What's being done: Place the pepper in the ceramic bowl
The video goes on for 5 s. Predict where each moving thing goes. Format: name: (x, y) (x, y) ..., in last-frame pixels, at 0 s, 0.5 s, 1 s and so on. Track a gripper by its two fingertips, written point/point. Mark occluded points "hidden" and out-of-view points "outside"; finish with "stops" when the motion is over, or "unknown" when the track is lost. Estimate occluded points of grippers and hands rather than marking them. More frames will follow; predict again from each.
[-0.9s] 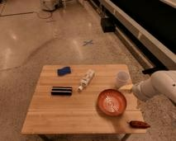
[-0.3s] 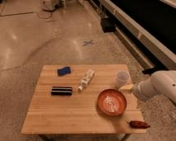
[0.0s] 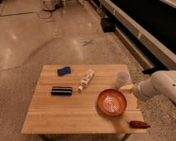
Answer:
robot's right gripper: (134, 105)/(118, 90) (134, 105)/(118, 90) (134, 105)/(118, 90) (137, 107)/(121, 92) (144, 113)/(129, 96) (151, 123)/(136, 104) (151, 132)/(136, 112) (148, 135)/(133, 116) (144, 130)/(132, 117) (139, 124)/(136, 120) (136, 120)/(135, 119)

